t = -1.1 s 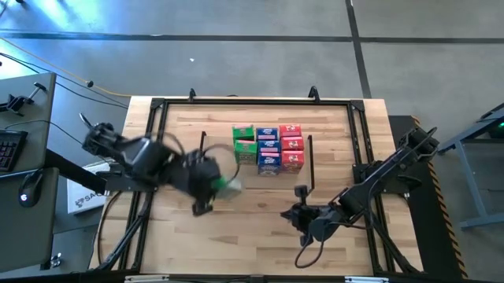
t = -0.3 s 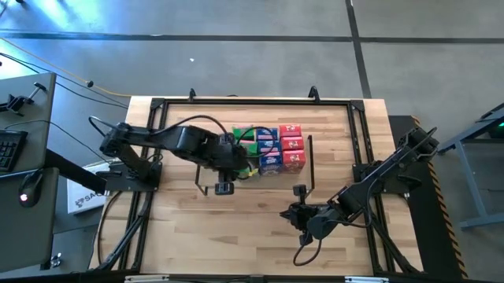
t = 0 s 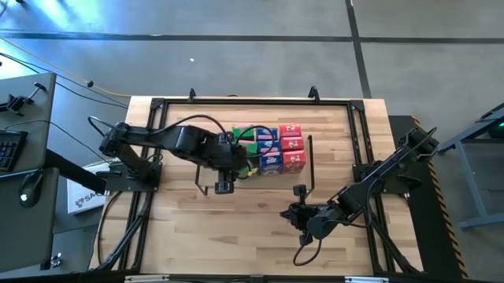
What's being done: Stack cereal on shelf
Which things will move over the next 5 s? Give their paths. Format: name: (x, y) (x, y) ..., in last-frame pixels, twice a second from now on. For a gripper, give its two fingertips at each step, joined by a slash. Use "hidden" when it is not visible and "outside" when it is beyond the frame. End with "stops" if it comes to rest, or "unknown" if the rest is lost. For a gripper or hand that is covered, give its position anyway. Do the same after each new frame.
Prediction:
robot's left gripper: (238, 160)/(238, 173) (235, 151)/(236, 167) (223, 174)/(224, 179) (235, 172)/(235, 174) (240, 172)/(241, 173) (244, 174)/(244, 176) (246, 171)/(246, 173) (249, 172)/(250, 173) (249, 173)/(249, 175) (242, 184)/(242, 185) (223, 176)/(223, 177)
robot's right gripper: (280, 215)/(280, 214) (280, 215)/(280, 215) (279, 213)/(279, 213) (291, 197)/(291, 197) (308, 169)/(308, 169) (299, 168)/(299, 168) (302, 174)/(302, 174) (283, 187)/(283, 187) (274, 177)/(274, 177) (287, 192)/(287, 192) (310, 187)/(310, 187)

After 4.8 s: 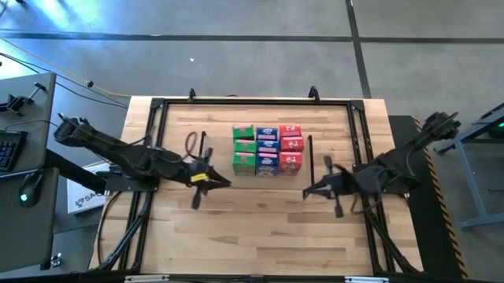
robot's left gripper: (232, 184)/(232, 185) (213, 161)/(213, 162) (211, 152)/(211, 153) (207, 151)/(207, 152) (200, 147)/(200, 148) (196, 137)/(196, 138) stops
robot's right gripper: (302, 193)/(302, 193) (318, 169)/(318, 169) (322, 157)/(322, 157) (317, 155)/(317, 155) (317, 152)/(317, 152) stops

